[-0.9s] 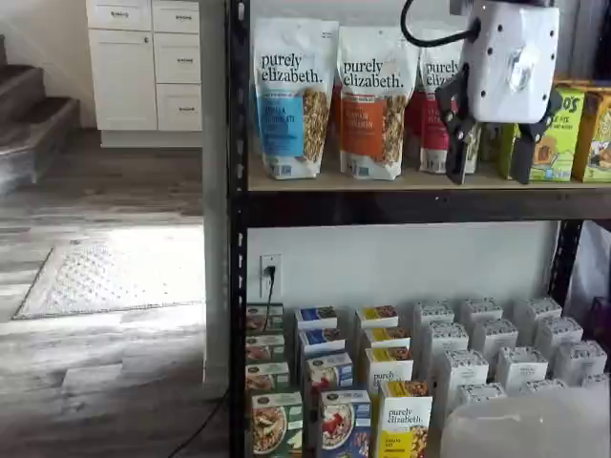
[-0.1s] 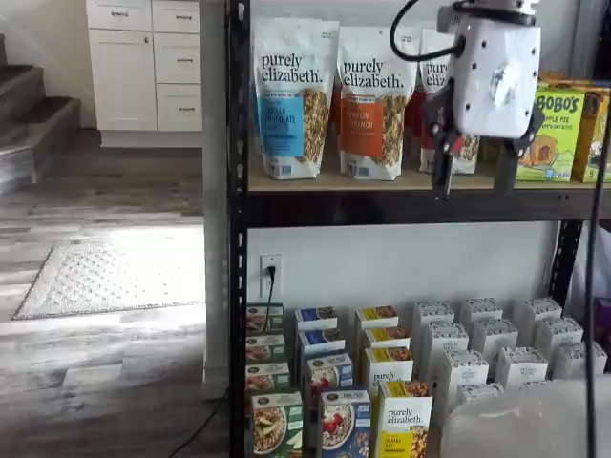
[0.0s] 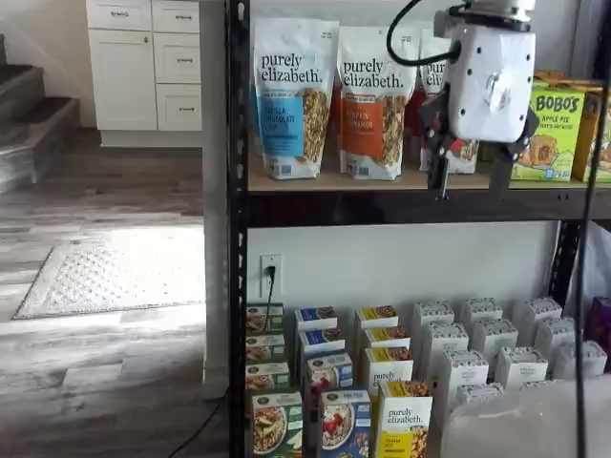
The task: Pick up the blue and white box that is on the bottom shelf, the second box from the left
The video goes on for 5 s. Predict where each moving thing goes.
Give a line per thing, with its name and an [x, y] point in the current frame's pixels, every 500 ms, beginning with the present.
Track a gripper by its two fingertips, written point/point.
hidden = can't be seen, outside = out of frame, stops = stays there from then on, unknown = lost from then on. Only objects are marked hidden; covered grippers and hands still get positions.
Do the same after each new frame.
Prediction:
white robot gripper with black fingers: [438, 201]/[496, 201] [423, 219]/[480, 219] [408, 261]/[463, 259] [389, 305]/[441, 303] [370, 337]/[421, 335] [359, 352]/[408, 350] [351, 360]/[399, 358] [342, 369]/[389, 367] [338, 376]/[383, 374] [335, 385]/[377, 383] [333, 399]/[375, 395]

